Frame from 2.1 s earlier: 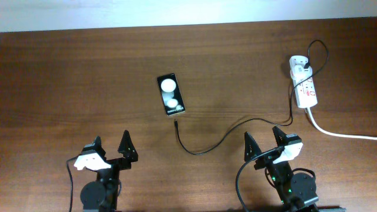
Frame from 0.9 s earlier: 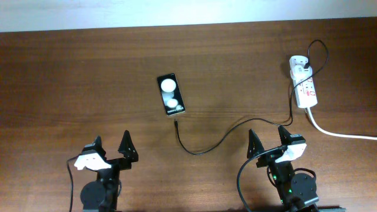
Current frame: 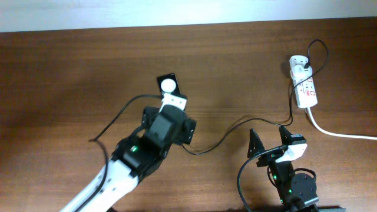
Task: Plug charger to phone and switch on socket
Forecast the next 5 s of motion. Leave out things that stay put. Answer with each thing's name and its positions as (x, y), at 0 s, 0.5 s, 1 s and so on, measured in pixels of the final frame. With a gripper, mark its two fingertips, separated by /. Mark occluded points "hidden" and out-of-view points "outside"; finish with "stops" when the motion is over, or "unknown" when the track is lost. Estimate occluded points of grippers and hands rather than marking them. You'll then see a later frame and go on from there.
black phone: (171, 94) (171, 94) (171, 94) (171, 94) (171, 94) (171, 94) (171, 95) (175, 96) (181, 98) (184, 99) (185, 99)
robot's left gripper: (155, 110)/(186, 119) (165, 107)/(195, 114) (165, 86)/(192, 81) (164, 98)/(189, 95) (160, 97)/(184, 92) (161, 101)/(181, 95) (163, 101)/(180, 95) (170, 100)/(188, 95) (174, 104)/(192, 99) (178, 107)/(196, 101) (178, 107)/(196, 101)
robot's right gripper: (252, 130)/(280, 127) (252, 130)/(280, 127) (252, 130)/(280, 127) (252, 130)/(280, 127) (252, 130)/(280, 127) (252, 130)/(280, 127) (252, 130)/(280, 127) (252, 130)/(280, 127) (252, 130)/(280, 127) (252, 130)/(280, 127) (231, 146)/(244, 139)

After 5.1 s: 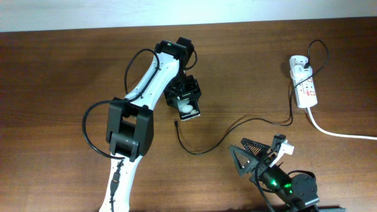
black phone: (186, 99) (186, 99) (196, 106) (196, 106) (198, 106) (198, 106) (198, 97) (200, 95) (200, 96) (211, 98) (214, 103)
robot's left gripper: (178, 107)/(196, 101) (179, 106)/(197, 100) (178, 104)/(204, 98) (185, 104)/(210, 101) (187, 108)/(208, 105) (188, 108)/(207, 106) (190, 101)/(209, 94) (196, 101)/(214, 92) (199, 102)/(216, 91) (181, 98)/(207, 88) (176, 94)/(207, 94)
robot's right gripper: (231, 147)/(242, 140) (197, 127)/(212, 129) (216, 118)/(239, 119) (230, 131)/(254, 126) (230, 131)/(254, 126) (230, 131)/(254, 126) (214, 127)/(234, 123) (200, 109)/(213, 111) (208, 103)/(211, 104) (217, 103)/(217, 103) (230, 114)/(230, 115)

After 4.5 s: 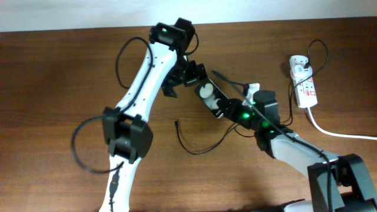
black phone: (212, 98) (214, 104) (213, 108) (196, 92) (188, 85) (187, 84) (188, 78) (187, 84) (186, 93) (185, 99) (184, 101)
robot's left gripper: (177, 97)/(204, 87) (176, 94)/(208, 94) (156, 106)/(185, 105) (180, 99)/(202, 93) (177, 92)/(197, 82) (194, 84)/(205, 73) (191, 80)/(194, 75) (192, 78)/(192, 77) (181, 84)/(181, 83) (192, 101)/(192, 100) (187, 101)/(187, 100)
robot's right gripper: (219, 103)/(219, 103) (230, 115)/(230, 115) (224, 113)/(224, 113) (204, 94)/(204, 94) (198, 93)/(198, 93) (198, 91)/(198, 91) (199, 86)/(199, 86) (199, 86)/(199, 87) (215, 95)/(219, 108) (216, 125)/(228, 136) (217, 127)/(230, 139)

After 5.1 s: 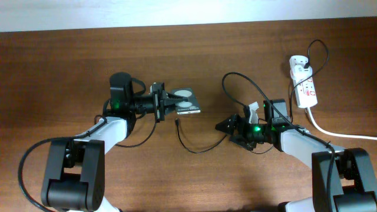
black phone: (184, 101) (184, 101) (175, 96) (153, 87) (141, 85) (139, 84) (134, 84) (169, 90) (194, 84) (204, 81) (205, 83)
black charger cable: (259, 119) (259, 119) (259, 119) (259, 119) (259, 119) (259, 119) (266, 121) (277, 122) (279, 122) (278, 121) (276, 119)
robot's left gripper: (187, 101)/(187, 100) (187, 101)/(187, 100) (186, 98)/(186, 97) (152, 86)/(152, 85) (143, 86)/(143, 85) (142, 86)/(142, 85) (136, 85)/(136, 84) (166, 90)/(166, 89) (207, 86)/(207, 86) (206, 81)/(206, 80) (207, 84)/(207, 83)
robot's right gripper: (217, 127)/(230, 139) (217, 127)/(230, 139) (218, 129)/(228, 138) (182, 124)/(204, 115) (170, 127)/(186, 119) (170, 128)/(181, 123) (178, 126)/(179, 126) (210, 130)/(210, 130) (224, 134)/(224, 134) (225, 120)/(225, 120) (219, 117)/(219, 117)

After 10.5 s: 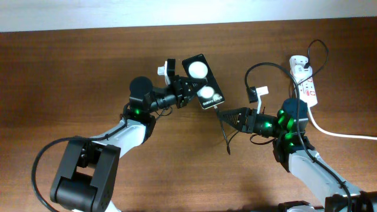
black phone: (203, 81) (203, 81) (203, 81) (203, 81) (203, 81) (203, 81) (204, 80) (204, 83) (204, 85) (201, 86) (198, 87)
robot's left gripper: (205, 82)/(205, 82) (205, 82)/(205, 82) (205, 82)/(205, 82) (205, 82)/(205, 81) (205, 82)/(205, 81) (205, 82)/(205, 81) (206, 82)/(206, 81) (207, 83)/(207, 83) (206, 87)/(206, 87) (206, 87)/(206, 87) (200, 91)/(200, 91)
robot's right gripper: (219, 115)/(219, 115) (219, 114)/(219, 114) (216, 115)/(216, 115) (218, 113)/(218, 113) (219, 113)/(219, 113) (217, 114)/(217, 114) (217, 113)/(217, 113) (217, 115)/(217, 115) (216, 117)/(216, 117) (216, 116)/(216, 116) (217, 130)/(221, 121)

